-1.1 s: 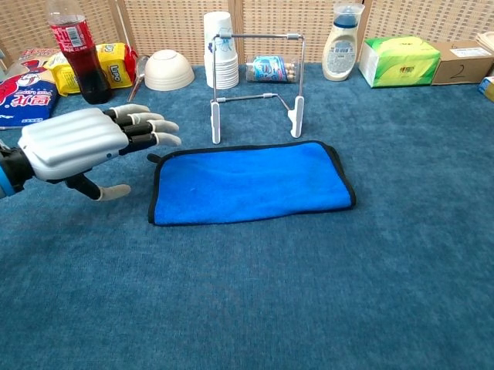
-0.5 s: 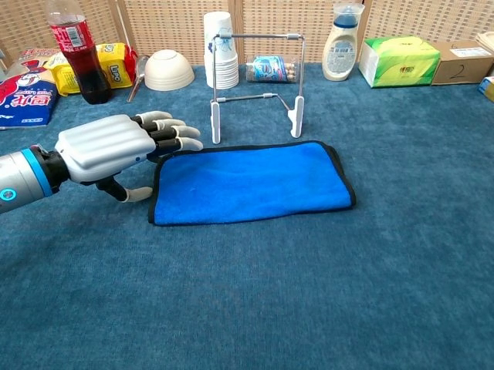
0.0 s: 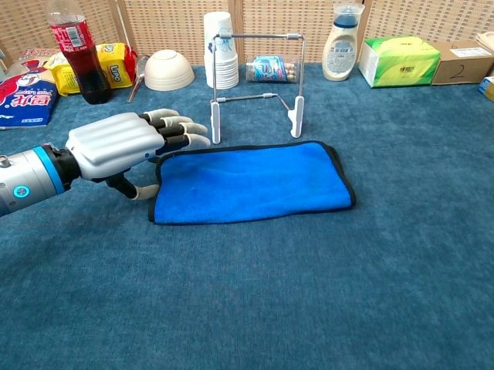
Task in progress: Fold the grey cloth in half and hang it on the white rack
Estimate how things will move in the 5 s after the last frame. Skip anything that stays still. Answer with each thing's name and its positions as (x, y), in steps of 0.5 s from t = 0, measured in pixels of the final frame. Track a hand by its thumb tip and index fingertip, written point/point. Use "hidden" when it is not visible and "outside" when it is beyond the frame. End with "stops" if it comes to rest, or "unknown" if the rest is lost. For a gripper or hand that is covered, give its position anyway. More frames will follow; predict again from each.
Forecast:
blue cloth with black trim: (251, 183) (255, 183) (259, 182) (262, 171) (264, 155) (213, 72) (234, 42) (259, 33) (262, 31) (258, 35) (252, 42)
five-fingered robot hand: (161, 187)/(209, 143) (175, 177)/(212, 148) (182, 170)/(199, 154) (186, 143)/(195, 131) (189, 102)/(199, 89) outside outside outside outside outside outside

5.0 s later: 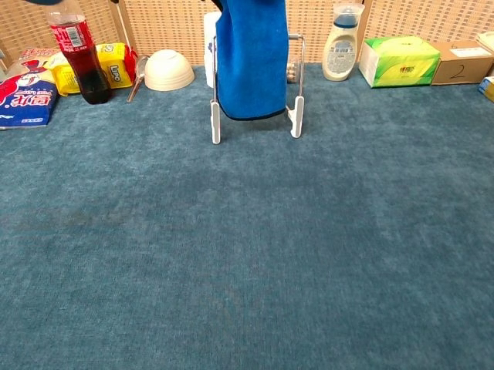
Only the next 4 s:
blue cloth with black trim: (252, 42) (251, 51) (252, 64) (251, 71) stops

